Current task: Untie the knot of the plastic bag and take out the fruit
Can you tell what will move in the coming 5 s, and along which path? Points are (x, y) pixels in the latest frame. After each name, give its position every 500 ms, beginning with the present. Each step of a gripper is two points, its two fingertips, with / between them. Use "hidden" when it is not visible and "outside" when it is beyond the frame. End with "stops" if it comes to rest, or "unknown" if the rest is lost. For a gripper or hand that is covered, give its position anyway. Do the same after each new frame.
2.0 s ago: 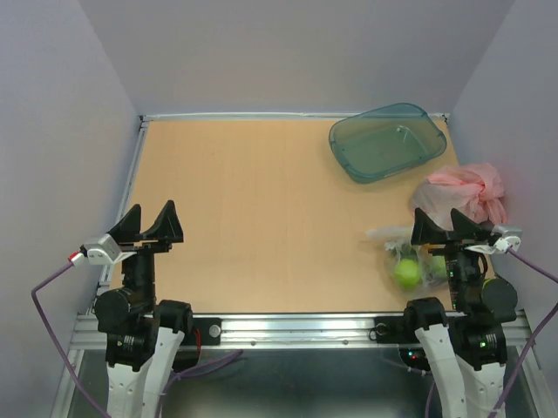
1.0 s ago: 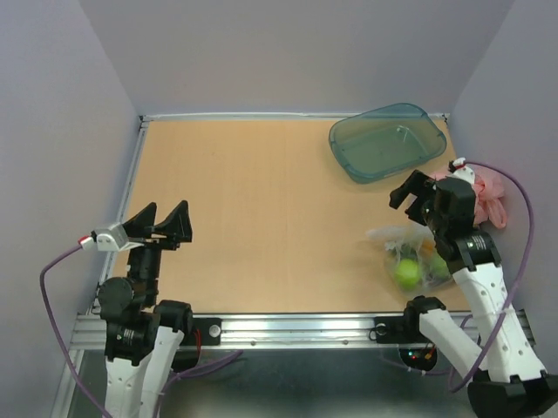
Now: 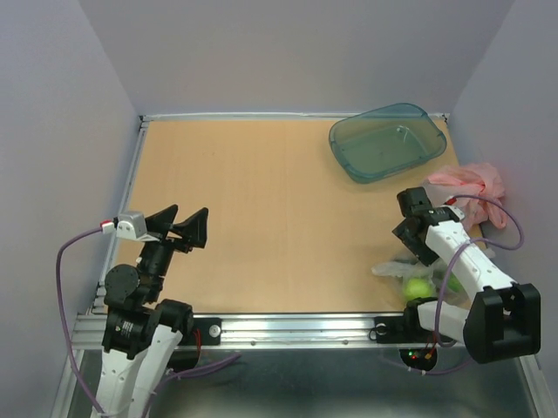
clear plastic bag: (427, 274) (429, 274) (427, 274) (369, 259) (297, 238) (295, 232) (292, 223) (296, 221) (297, 219) (280, 207) (272, 212)
orange-yellow mango: hidden hidden hidden (381, 244) hidden (289, 219) (276, 212) (276, 213) (278, 212) (268, 201) (255, 205)
green apple: (418, 291) (418, 290) (418, 290) (370, 278) (308, 249) (305, 251) (305, 251) (306, 250) (307, 252) (296, 242) (280, 249)
light green round fruit: (454, 282) (457, 289) (455, 289) (392, 257) (309, 226) (308, 225) (307, 225) (307, 224) (309, 224) (298, 219) (292, 226)
dark green avocado: hidden hidden hidden (356, 259) (286, 248) (283, 249) (284, 249) (286, 248) (288, 245) (277, 229) (264, 233)
robot's left gripper: (177, 204)/(205, 206) (174, 206)/(202, 208) (174, 208)/(202, 211) (174, 208)/(202, 211) (182, 205)/(210, 206) (201, 204)/(227, 201) (243, 204)/(265, 201) (266, 201)/(287, 200) (281, 196)/(281, 196) (223, 167)/(223, 167) (228, 167)/(228, 167)
robot's right gripper: (406, 240)/(425, 260) (411, 233)/(430, 254) (422, 254)/(422, 254) (358, 221)/(358, 221) (279, 210)/(280, 210) (272, 199)/(300, 186) (296, 228)/(321, 219) (311, 226)/(312, 226) (315, 232)/(315, 232) (333, 226)/(333, 226) (306, 213)/(325, 204)

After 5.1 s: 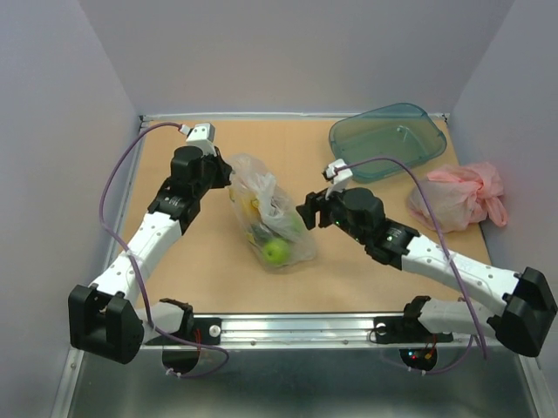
clear plastic bag: (270, 213) (267, 212) (256, 210) (249, 204) (259, 188) (262, 186) (257, 185) (253, 188) (256, 194) stops
bunch of dark red grapes: hidden hidden hidden (249, 199) (271, 181) (275, 181) (274, 179) (276, 184) (278, 193) stops
orange-yellow mango: (253, 206) (250, 204) (244, 201) hidden (248, 181) (252, 182) (253, 176) (256, 175) (258, 181) stops
green apple: (276, 251) (275, 251) (262, 247) (245, 240) (250, 222) (249, 220) (246, 222) (239, 227) stops
light green round fruit: (291, 227) (288, 229) (274, 227) (263, 224) (273, 220) (270, 223) (264, 223) (254, 229) (251, 235) stops
dark green avocado: (262, 234) (261, 233) (250, 230) (234, 221) (244, 202) (247, 202) (247, 202) hidden hidden hidden (238, 208)
robot's left gripper: (230, 167)/(230, 167) (229, 166)/(229, 166) (209, 164)/(209, 164) (200, 155)/(200, 155) (206, 146)/(222, 138) (215, 182)/(236, 179) (225, 209)/(245, 202) (223, 213)/(242, 204) (221, 208)/(237, 197) (235, 217)/(247, 209) (245, 218)/(245, 218)
robot's right gripper: (296, 207)/(315, 196) (256, 221)/(271, 208) (267, 212)/(267, 212) (306, 204)/(306, 204) (285, 232)/(298, 219) (293, 216)/(317, 199) (266, 227)/(283, 209) (246, 274)/(251, 253) (248, 278)/(253, 257) (247, 278)/(254, 257) (249, 272)/(257, 251)

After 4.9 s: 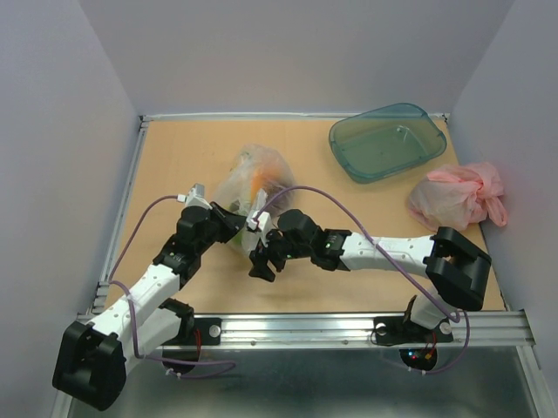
clear plastic bag: (255, 195) (250, 199) (250, 205) (254, 205) (262, 197) (261, 187) (256, 184) (254, 176) (256, 176) (254, 186) (262, 196)
bunch of dark red grapes: (279, 195) (276, 198) (270, 209) (273, 206) (280, 197) (277, 197) (272, 195) (274, 191) (274, 191) (262, 192) (263, 199)
orange-yellow mango: (260, 183) (256, 187) (255, 192) (253, 194) (262, 187) (264, 180) (262, 176) (262, 174) (262, 174) (261, 183) (272, 179)
green apple: (237, 230) (237, 227) (238, 228) (239, 227) (233, 217) (226, 197) (227, 188) (227, 189) (228, 190) hidden (224, 179)
light green round fruit: (251, 237) (258, 235) (260, 236) (260, 237) (253, 228) (242, 212) (230, 205) (232, 202) (234, 202) hidden (232, 204)
dark green avocado: (238, 208) (239, 208) (243, 210) (245, 209) (247, 199) (245, 188) (242, 183) (242, 180) (241, 180) (239, 182) (243, 179)
robot's left gripper: (247, 218)/(247, 218) (231, 216)/(231, 216) (225, 219)/(225, 219) (223, 218)/(223, 218) (212, 202)/(212, 202) (200, 142)/(200, 142) (183, 167)/(207, 157) (202, 186)/(230, 176) (208, 186)/(236, 175) (204, 205)/(226, 192) (202, 213)/(202, 213)
robot's right gripper: (248, 276)/(255, 256) (258, 239)/(273, 215) (238, 183)/(261, 165) (242, 182)/(257, 174) (311, 168)/(311, 168) (325, 191)/(325, 191) (299, 203)/(321, 195) (281, 172)/(307, 155) (275, 168)/(299, 154) (295, 184)/(295, 184) (325, 189)/(325, 189)

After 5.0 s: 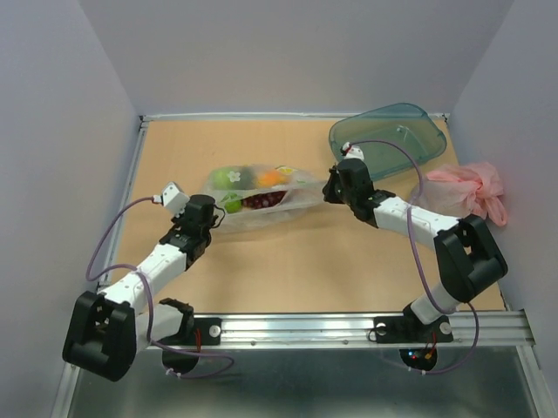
bunch of dark red grapes: (263, 199) (263, 197) (263, 198) (261, 201) (259, 206) (259, 207) (264, 208) (262, 207) (263, 205) (263, 206) (261, 212)
orange-yellow mango: (272, 179) (269, 179) (263, 181) (263, 181) (263, 186) (263, 189) (270, 185) (266, 187) (267, 188) stops
green apple: (224, 179) (223, 180) (219, 184) (219, 187) (222, 190) stops
robot's left gripper: (202, 213)/(202, 213) (203, 190)/(203, 190) (209, 198)/(209, 198) (210, 200)/(210, 200) (214, 205)/(214, 205) stops
robot's right gripper: (325, 189)/(325, 189) (312, 186)/(331, 184) (265, 181)/(285, 169) (280, 232)/(297, 223) (269, 222)/(287, 211) (254, 201)/(266, 193) (298, 238)/(309, 231) (265, 214)/(281, 200) (257, 222)/(273, 205) (265, 207)/(269, 203) (271, 209)/(271, 209)

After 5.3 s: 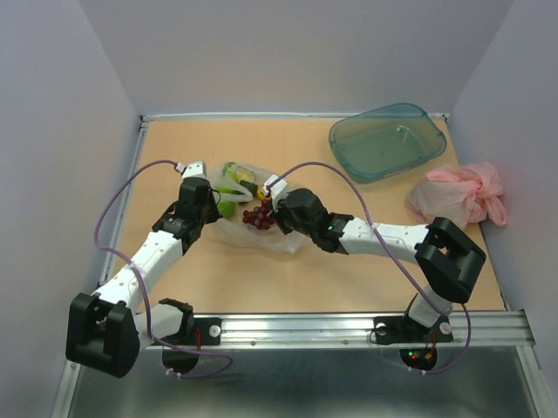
clear plastic bag: (260, 208) (262, 212) (262, 212) (262, 212) (262, 212) (262, 212) (263, 211) (263, 211) (263, 211) (268, 207) (274, 202)
bunch of dark red grapes: (260, 215) (259, 218) (275, 171) (317, 129) (366, 121) (362, 134) (364, 139) stops
green apple: (226, 190) (228, 188) (228, 187) (228, 187) (228, 187) (228, 187) (229, 187) (230, 186) (232, 185) (235, 191) (238, 197)
light green round fruit: (225, 208) (226, 208) (226, 208) (226, 208) (226, 208) (226, 208) (225, 208) (225, 209) (225, 209) (232, 210) (239, 213)
dark green avocado: (248, 189) (250, 192) (252, 194) (253, 195) (253, 195) (253, 195) (253, 195) (254, 195) (254, 194) (257, 191) (261, 189)
robot's left gripper: (213, 208)/(213, 208) (213, 208)/(213, 208) (213, 208)/(213, 208) (213, 208)/(213, 208) (213, 208)/(213, 208) (213, 208)/(213, 208) (213, 208)/(213, 208) (212, 206)/(212, 206) (212, 206)/(212, 206) (219, 207)/(219, 207) (232, 211)/(232, 211)
robot's right gripper: (271, 214)/(271, 214) (260, 218)/(260, 218) (258, 188)/(258, 188) (324, 109)/(324, 109) (386, 107)/(386, 107) (371, 129)/(391, 130) (357, 116)/(387, 115) (267, 192)/(293, 172) (247, 226)/(269, 206) (268, 191)/(294, 187) (268, 190)/(293, 194)

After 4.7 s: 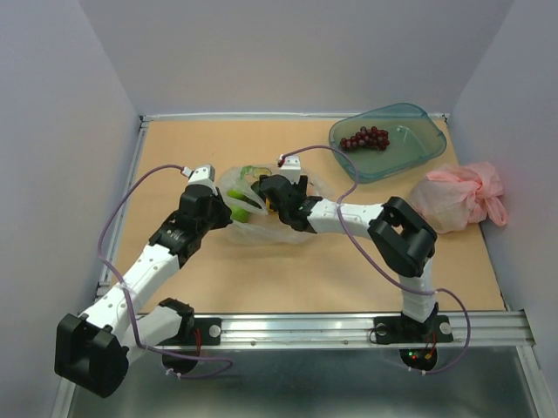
clear plastic bag: (273, 204) (275, 201) (278, 200) (283, 192) (275, 193) stops
orange-yellow mango: (273, 203) hidden hidden (278, 189) (266, 196) (289, 147) (374, 144) (366, 163) (370, 161) stops
green apple: (236, 196) (239, 198) (240, 196) (254, 180) (254, 178) (251, 179) stops
light green round fruit: (239, 212) (240, 213) (242, 212) (244, 202) stops
robot's left gripper: (229, 210)/(229, 210) (232, 212)/(232, 212) (232, 212)/(232, 212) (226, 196)/(226, 196) (219, 190)/(219, 190) (216, 190)/(216, 190) (217, 191)/(217, 191) stops
robot's right gripper: (266, 193)/(291, 193) (270, 184)/(294, 191) (280, 189)/(296, 195) (272, 187)/(290, 189) (258, 212)/(271, 204) (281, 160)/(300, 151) (375, 127)/(393, 135) (364, 137)/(387, 150) (350, 118)/(377, 125) (267, 167)/(290, 150) (256, 203)/(278, 192)

